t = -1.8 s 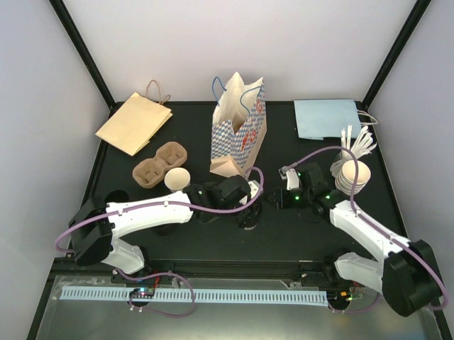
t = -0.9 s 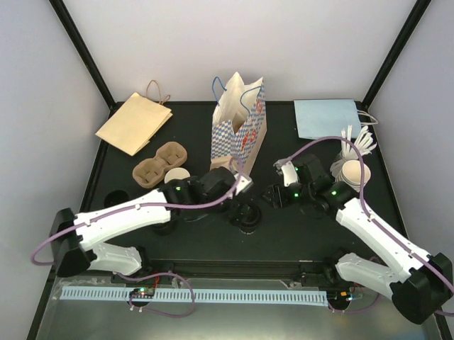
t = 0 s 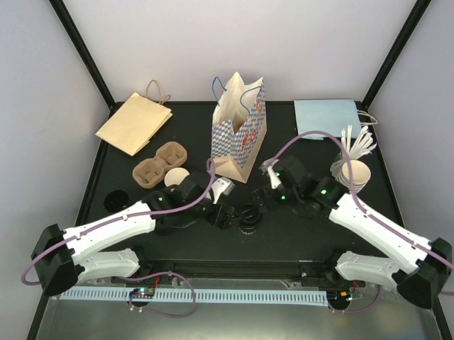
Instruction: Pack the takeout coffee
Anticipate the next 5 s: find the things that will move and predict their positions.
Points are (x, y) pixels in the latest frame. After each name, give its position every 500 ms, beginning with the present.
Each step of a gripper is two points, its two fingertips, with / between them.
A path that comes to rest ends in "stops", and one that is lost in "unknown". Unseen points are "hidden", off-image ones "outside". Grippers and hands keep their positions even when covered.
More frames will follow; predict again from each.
robot's left gripper: (226, 206)/(243, 218) (239, 201)/(258, 220) (239, 203)/(255, 221) (240, 204)/(254, 221) (239, 205)/(255, 219) (238, 205)/(256, 216) stops
robot's right gripper: (251, 198)/(273, 188) (266, 196)/(287, 195) (264, 198)/(284, 196) (262, 204)/(280, 202) (261, 215)/(275, 215) (259, 221)/(270, 223) (256, 221)/(266, 223) (256, 222)/(265, 225) (256, 220)/(263, 227) (254, 219)/(261, 225) (268, 202)/(278, 208)

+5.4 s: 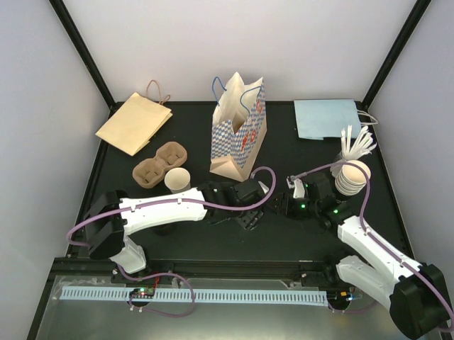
robot's left gripper: (242, 204)/(257, 218) (241, 203)/(257, 219) (242, 203)/(257, 218) (245, 204)/(258, 222) (246, 205)/(258, 222) (246, 205)/(258, 223) (246, 205)/(258, 223) (246, 205)/(257, 223) (247, 200)/(262, 221) (245, 197)/(262, 221) (210, 190)/(230, 200)
robot's right gripper: (264, 204)/(274, 207) (262, 210)/(270, 212) (264, 209)/(270, 211) (266, 201)/(275, 202) (264, 204)/(272, 206) (266, 207)/(274, 209) (265, 206)/(273, 207) (264, 208)/(272, 209) (266, 205)/(275, 206) (267, 202)/(278, 201) (249, 205)/(269, 197)

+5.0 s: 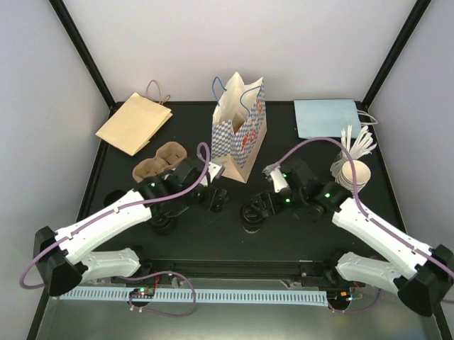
black lidded coffee cup: (252, 217) (252, 217) (251, 217) (250, 217) (250, 217) (252, 209) (266, 189) (272, 179) (277, 174) (291, 158) (308, 145)
blue checkered paper bag: (239, 130) (239, 130) (239, 130) (239, 130) (239, 130) (239, 130) (239, 130) (239, 130) (238, 130) (236, 134) (241, 148)
brown pulp cup carrier: (238, 140) (238, 140) (238, 140) (238, 140) (238, 140) (238, 140) (238, 140) (238, 140) (238, 140) (233, 145) (237, 159)
robot's left gripper: (211, 189)/(231, 199) (203, 189)/(223, 197) (201, 189)/(221, 197) (200, 189)/(221, 197) (196, 188)/(219, 196) (188, 179)/(213, 185) (194, 137)/(220, 140) (203, 106)/(223, 107) (212, 112)/(218, 112) (216, 117)/(217, 117) (218, 134)/(219, 134)
robot's right gripper: (250, 205)/(269, 197) (242, 216)/(264, 202) (242, 220)/(262, 207) (242, 221)/(262, 207) (243, 219)/(261, 206) (244, 210)/(262, 198) (262, 187)/(282, 178) (270, 181)/(292, 173) (275, 178)/(297, 170) (286, 166)/(309, 158) (307, 154)/(334, 147)

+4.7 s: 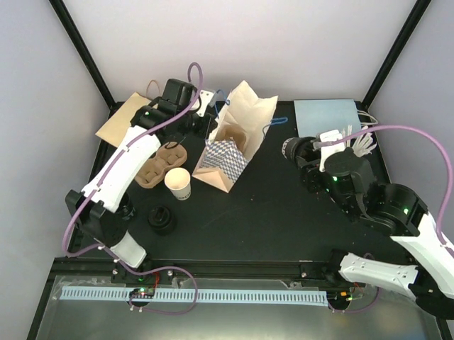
black lidded coffee cup: (298, 149) (313, 141) (317, 132) (281, 151) (257, 173) (244, 202) (247, 214) (250, 212) (235, 220) (233, 216) (234, 216)
blue checkered paper bag: (235, 137) (244, 154) (245, 163) (244, 166) (245, 169) (247, 180) (250, 196) (250, 205) (247, 212) (246, 214) (245, 216)
brown pulp cup carrier: (229, 147) (240, 165) (240, 174) (240, 175) (239, 178) (243, 180) (251, 188) (251, 197) (243, 200) (243, 200) (244, 203)
robot's left gripper: (216, 125)/(217, 125) (223, 146)/(223, 146) (221, 145)/(221, 145) (222, 151)/(222, 152) (223, 149)/(224, 150) (226, 148)/(226, 149) (232, 160)/(233, 161) (231, 169)/(231, 170) (228, 166)/(228, 167) (227, 185)/(227, 185) (228, 188)/(228, 189)
robot's right gripper: (298, 158)/(324, 151) (312, 150)/(339, 143) (314, 143)/(342, 135) (279, 164)/(300, 149) (260, 180)/(278, 164) (243, 214)/(256, 194) (240, 219)/(253, 199) (240, 221)/(251, 202) (227, 235)/(235, 215) (230, 224)/(239, 206) (225, 220)/(234, 203)

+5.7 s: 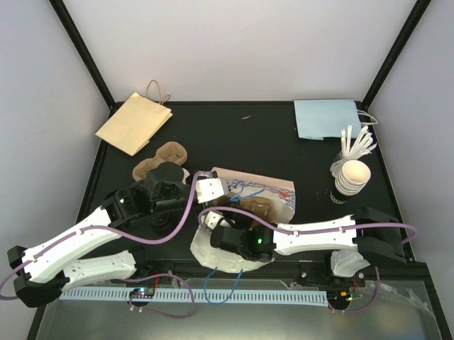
black lidded coffee cup: (236, 216) (235, 214) (234, 213) (236, 212) (241, 211) (241, 209) (238, 199) hidden hidden hidden hidden
blue checkered paper bag: (243, 220) (243, 220) (244, 219) (247, 218) (252, 215) (255, 212) (256, 197) (254, 181) (251, 170) (247, 160) (247, 159)
brown pulp cup carrier: (245, 208) (245, 208) (245, 207) (248, 205) (254, 203) (256, 203) (252, 198) (248, 189) (247, 180) (246, 171) (245, 170)
robot's left gripper: (229, 189)/(230, 189) (229, 190)/(230, 190) (231, 190)/(231, 191) (232, 190)/(232, 191) (237, 187)/(238, 188) (242, 184)/(242, 185) (243, 167)/(243, 167) (225, 131)/(243, 149) (194, 113)/(220, 126) (173, 128)/(201, 138) (175, 137)/(202, 147)
robot's right gripper: (225, 224)/(233, 206) (224, 223)/(232, 205) (223, 223)/(230, 205) (225, 221)/(232, 203) (232, 219)/(238, 201) (236, 220)/(242, 202) (235, 210)/(244, 192) (231, 194)/(241, 178) (226, 182)/(236, 167) (226, 176)/(237, 163) (225, 176)/(236, 163)

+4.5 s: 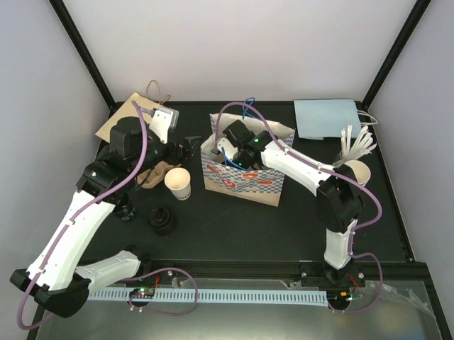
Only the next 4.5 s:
robot's left gripper: (173, 129)/(201, 139) (175, 137)/(202, 147) (176, 139)/(203, 149) (178, 144)/(204, 155) (170, 152)/(197, 161) (178, 175)/(199, 181) (207, 197)/(220, 202) (222, 201)/(223, 201) (229, 201)/(230, 201) (228, 195)/(229, 195)
robot's right gripper: (226, 176)/(237, 163) (225, 175)/(236, 162) (225, 173)/(242, 155) (229, 163)/(248, 144) (240, 137)/(266, 119) (264, 136)/(295, 120) (276, 192)/(301, 180) (265, 203)/(286, 198) (266, 206)/(285, 205) (269, 198)/(287, 200)

